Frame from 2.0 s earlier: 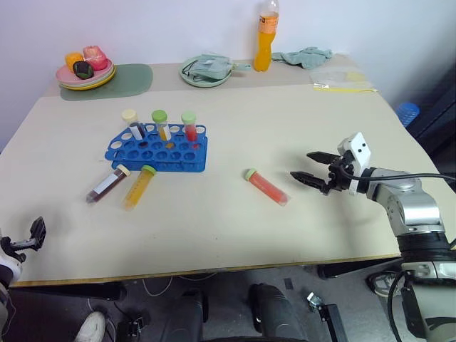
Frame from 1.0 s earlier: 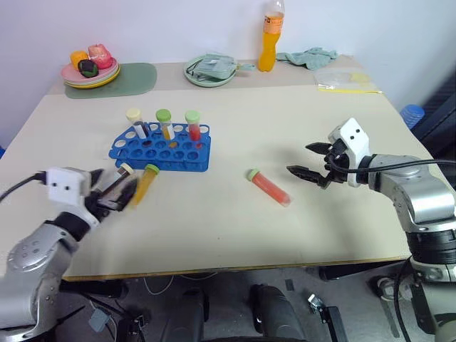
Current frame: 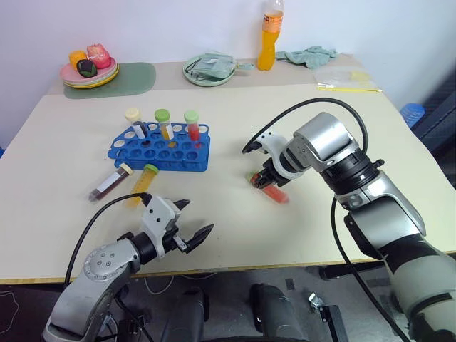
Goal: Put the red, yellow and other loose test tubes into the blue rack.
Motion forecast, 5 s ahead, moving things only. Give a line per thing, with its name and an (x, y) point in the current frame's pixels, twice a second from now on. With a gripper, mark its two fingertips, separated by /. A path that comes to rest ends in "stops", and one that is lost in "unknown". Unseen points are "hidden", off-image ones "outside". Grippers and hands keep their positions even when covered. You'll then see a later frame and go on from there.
red test tube with pale green cap: (269, 187) (230, 158) (192, 129) (184, 133) (182, 137) (179, 141) (188, 147) stops
yellow test tube with green cap: (138, 187) (138, 187) (138, 187) (138, 187) (138, 187) (138, 187) (138, 187) (138, 187) (138, 187) (129, 195) (138, 125)
left gripper: (190, 201)/(214, 224) (156, 190)/(185, 205) (122, 180)/(156, 186) (123, 180)/(157, 188) (124, 181)/(157, 188) (124, 182)/(157, 189) (117, 178)/(150, 185) (121, 176)/(147, 187) (128, 178)/(147, 190) (125, 186)/(137, 195) (131, 124)/(148, 126)
right gripper: (262, 177)/(254, 185) (229, 148)/(219, 152) (197, 118)/(185, 120) (189, 121)/(176, 126) (185, 126)/(173, 132) (182, 131)/(170, 138) (190, 122)/(166, 143) (207, 158)/(198, 190) (212, 175)/(207, 211) (208, 179)/(202, 215) (207, 176)/(198, 209)

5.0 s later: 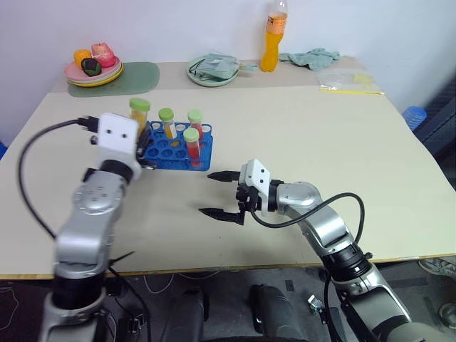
yellow test tube with green cap: (138, 125) (155, 130) (161, 134) (163, 143) (161, 146) stops
dark test tube with cream cap: (109, 183) (109, 183) (109, 183) (109, 183) (109, 183) (109, 183) (107, 179) (99, 154) (104, 115) (117, 124) (129, 134)
left gripper: (131, 124)/(148, 126) (146, 126)/(163, 127) (152, 128)/(168, 128) (147, 135)/(181, 137) (63, 103)/(105, 99) (88, 172)/(116, 183) (103, 168)/(124, 180) (97, 143)/(110, 150) (92, 105)/(109, 101) (106, 115)/(121, 112) (119, 125)/(134, 123)
right gripper: (207, 176)/(198, 209) (209, 170)/(197, 200) (213, 169)/(200, 197) (213, 168)/(200, 197) (214, 169)/(201, 199) (204, 167)/(193, 201) stops

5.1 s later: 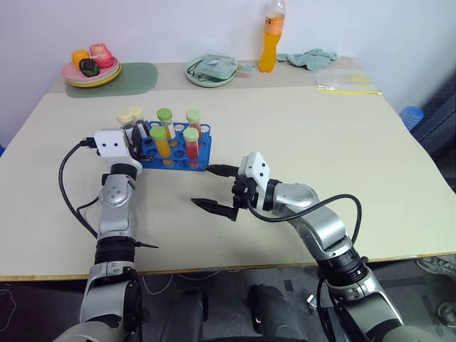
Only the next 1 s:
left gripper: (122, 127)/(136, 125) (94, 154)/(118, 153) (58, 187)/(95, 189)
right gripper: (204, 168)/(190, 199) (229, 163)/(215, 192) (260, 157)/(246, 182)

